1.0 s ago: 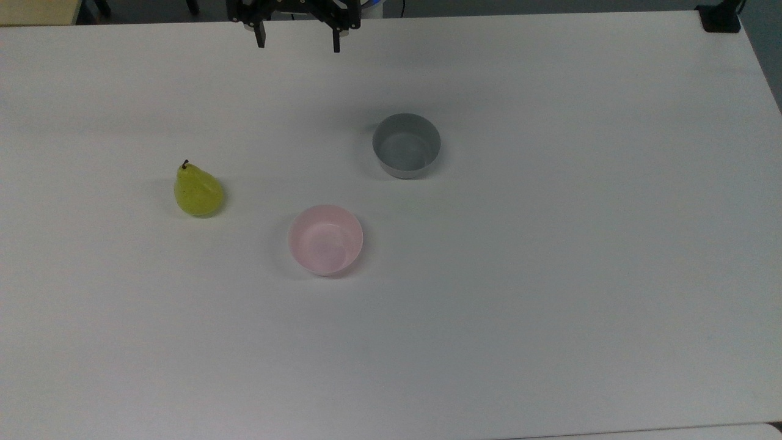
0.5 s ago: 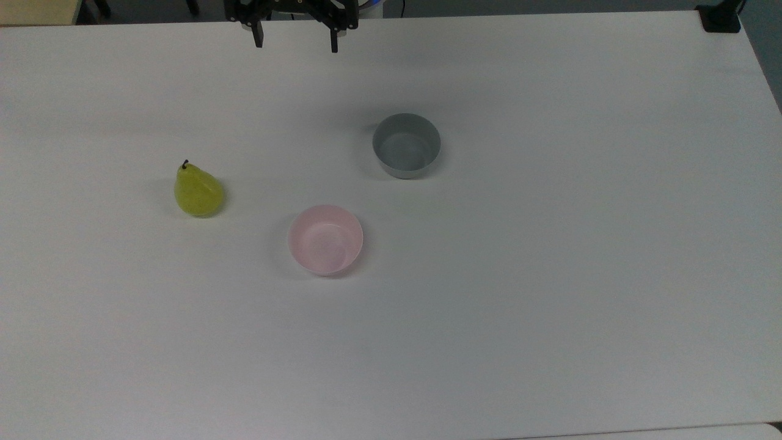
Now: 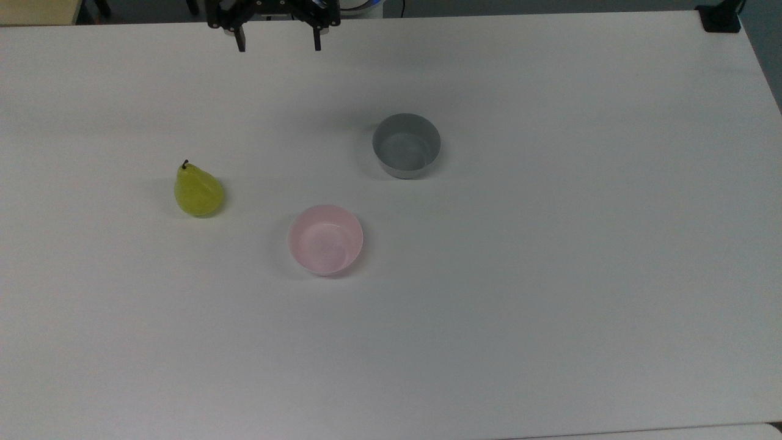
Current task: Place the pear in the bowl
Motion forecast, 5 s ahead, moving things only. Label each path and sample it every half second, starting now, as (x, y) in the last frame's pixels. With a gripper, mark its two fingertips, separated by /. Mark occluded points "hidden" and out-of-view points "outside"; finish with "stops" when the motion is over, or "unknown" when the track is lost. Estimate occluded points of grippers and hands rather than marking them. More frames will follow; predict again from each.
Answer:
green pear: (199, 192) (199, 192) (199, 192) (192, 193) (190, 192) (187, 193) (182, 180) (182, 157) (220, 138) (281, 174) (314, 214)
gripper: (244, 46)/(313, 45) (159, 82)/(225, 79) (132, 157)/(192, 155) (137, 179)/(194, 177) (156, 186)/(210, 182) (163, 189)/(206, 186) (155, 182)/(198, 179) (153, 164)/(202, 163) (180, 125)/(231, 124) (259, 165)/(309, 164) (289, 212)/(334, 211)

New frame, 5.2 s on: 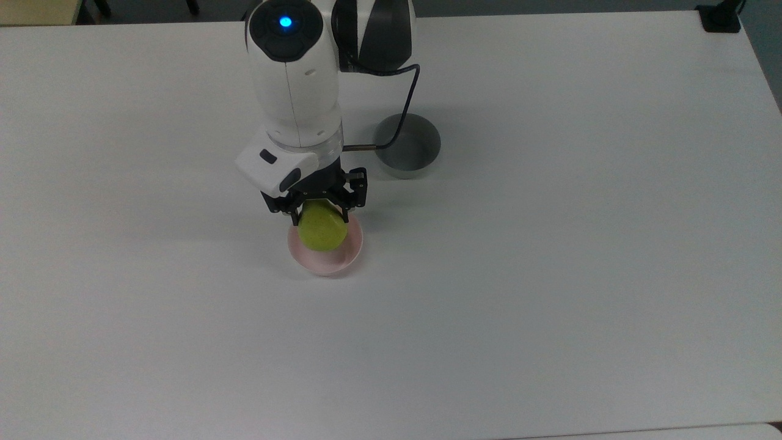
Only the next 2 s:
green pear: (321, 224) (326, 231) (327, 244) stops
gripper: (296, 220)/(341, 217) (303, 227)/(346, 224) (297, 228)/(351, 224) (289, 202)/(349, 199) (286, 84)/(353, 89)

